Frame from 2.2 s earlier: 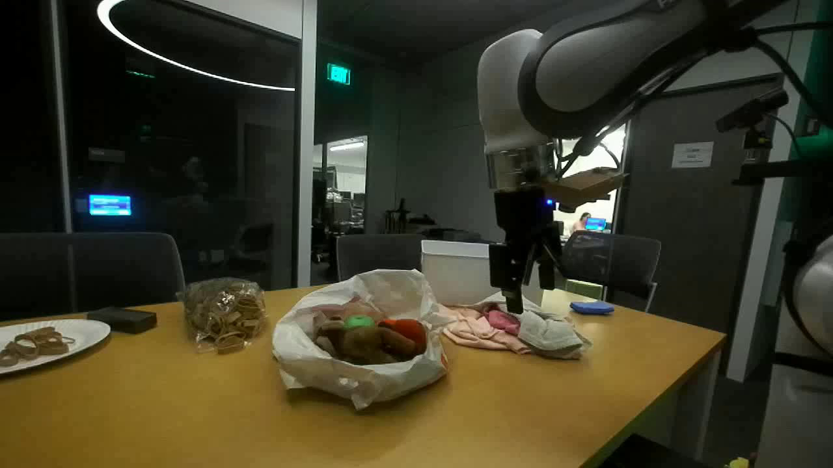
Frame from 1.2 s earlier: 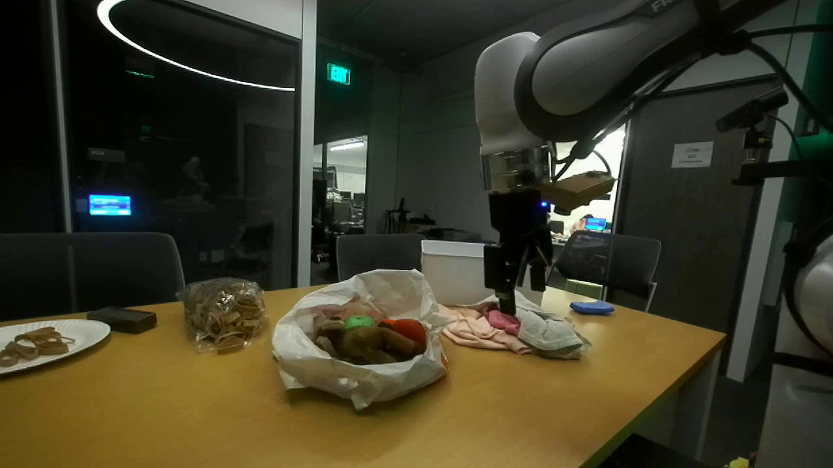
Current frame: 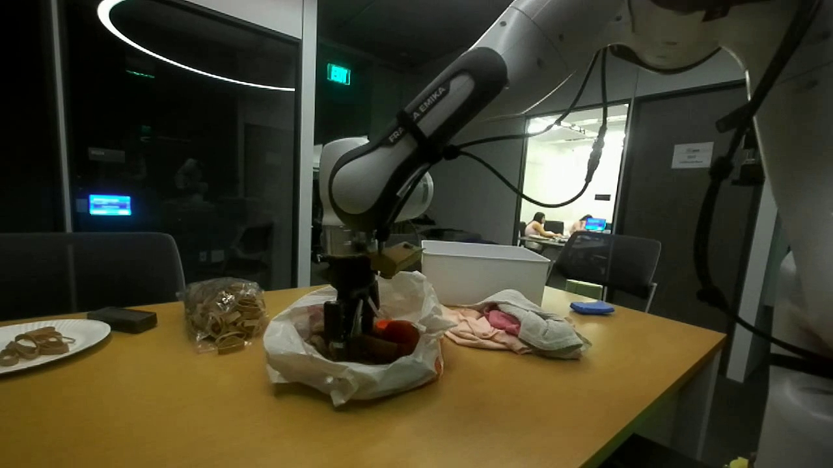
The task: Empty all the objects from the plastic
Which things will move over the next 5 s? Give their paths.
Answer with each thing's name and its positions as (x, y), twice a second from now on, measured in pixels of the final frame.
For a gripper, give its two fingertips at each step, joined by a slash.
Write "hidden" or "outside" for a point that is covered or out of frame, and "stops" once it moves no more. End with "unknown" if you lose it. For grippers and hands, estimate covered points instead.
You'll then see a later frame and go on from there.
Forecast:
brown plush animal: (358, 346) (373, 313) (388, 281) (414, 253) (484, 288) (527, 357) (521, 391) stops
gripper: (368, 336)/(346, 358) (355, 342)/(345, 352) (361, 289)/(358, 291) (418, 241)/(416, 242) (487, 275)/(485, 276) (537, 326)/(531, 334) (490, 279)/(476, 299) (416, 283)/(399, 302) (390, 327)/(364, 340) (403, 333)/(383, 351) (401, 339)/(393, 350)

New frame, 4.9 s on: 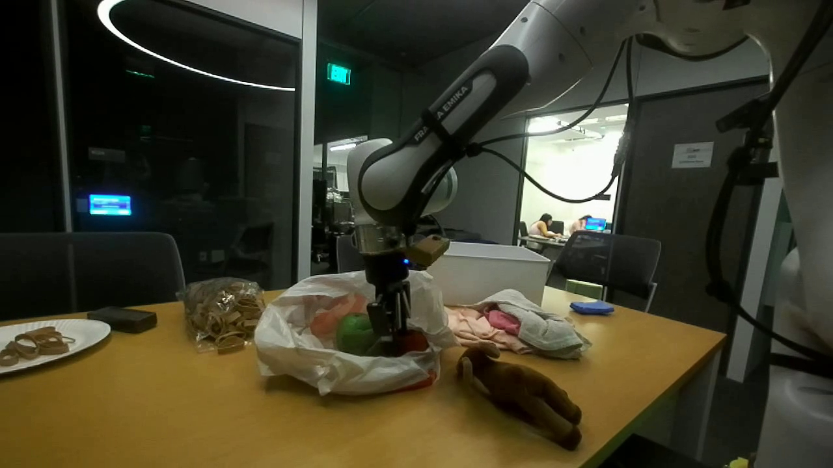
red plush radish with green leaves: (396, 344) (393, 344) (377, 298) (432, 290) (494, 309) (528, 356) stops
gripper: (402, 338)/(393, 351) (395, 340)/(394, 342) (388, 285)/(386, 287) (424, 260)/(422, 259) (506, 273)/(504, 275) (522, 266)/(511, 280) (437, 244)/(416, 261) (387, 275)/(363, 288) (374, 313)/(354, 332) (373, 319)/(359, 343) (360, 310)/(348, 336)

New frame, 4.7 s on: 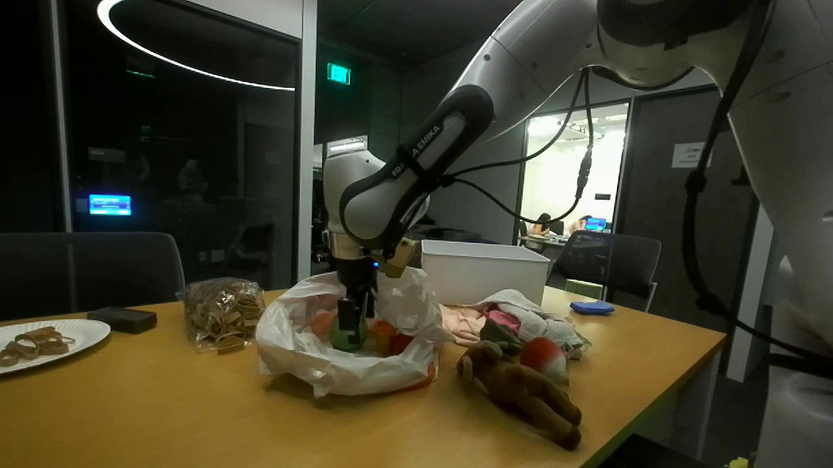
green ball: (349, 331) (348, 329) (362, 322) (378, 315) (397, 311) (437, 327) (476, 342) (502, 352) stops
gripper: (369, 317)/(356, 342) (356, 307)/(345, 335) (354, 310)/(346, 332) (346, 315)/(333, 330) (410, 289)/(398, 300) (474, 273)/(465, 288) (488, 274)/(480, 297) (428, 277)/(412, 298) (393, 315)/(361, 324) (388, 336)/(353, 345) (412, 328)/(380, 344)

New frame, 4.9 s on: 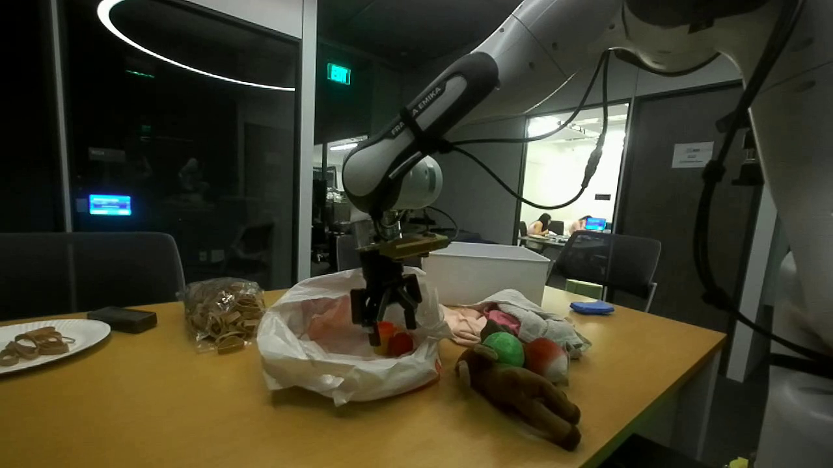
small red toy fruit: (401, 343) (401, 343) (401, 343) (401, 343) (399, 345) (398, 345) (399, 344) (396, 344) (421, 321) (460, 305) (466, 326)
gripper: (411, 329)/(379, 345) (413, 323)/(383, 342) (417, 328)/(387, 347) (405, 328)/(378, 347) (398, 335)/(383, 345) (403, 334)/(384, 348) (409, 336)/(385, 355) (403, 342)/(390, 353) (403, 328)/(389, 335) (478, 297)/(468, 308) (479, 292)/(467, 314)

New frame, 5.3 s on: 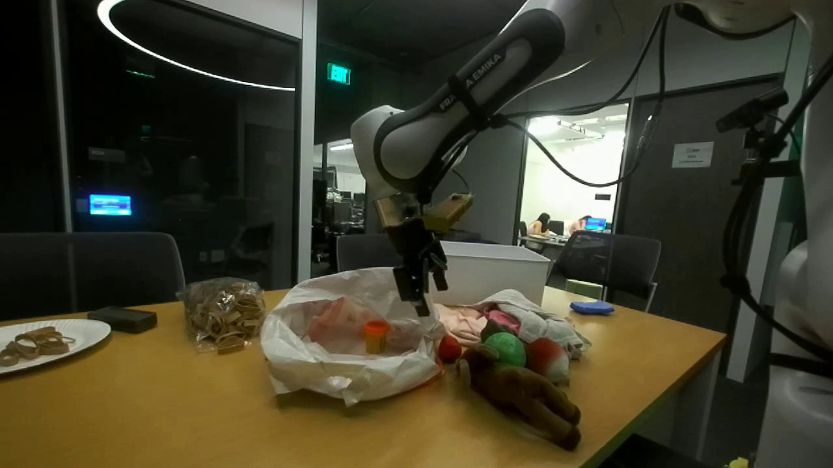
yellow tub with orange lid: (376, 338) (376, 338) (376, 338) (376, 338) (377, 338) (381, 329) (385, 320) (443, 296) (483, 297) (472, 305) (462, 321)
gripper: (443, 289)/(427, 314) (402, 306)/(371, 317) (392, 340)/(357, 349) (402, 336)/(373, 355) (391, 327)/(366, 346) (384, 334)/(370, 345) (397, 317)/(383, 327) (454, 292)/(442, 303) (494, 291)/(486, 306) (476, 300)/(468, 314) (467, 315)/(455, 326)

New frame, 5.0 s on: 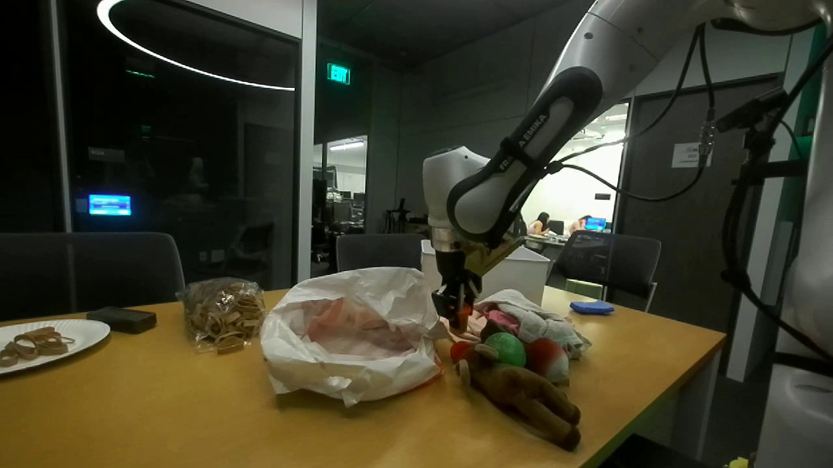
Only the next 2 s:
yellow tub with orange lid: (462, 321) (460, 331) (459, 334) stops
gripper: (467, 315)/(455, 326) (467, 326)/(454, 336) (474, 319)/(451, 335) (484, 306)/(458, 322) (491, 267)/(463, 279)

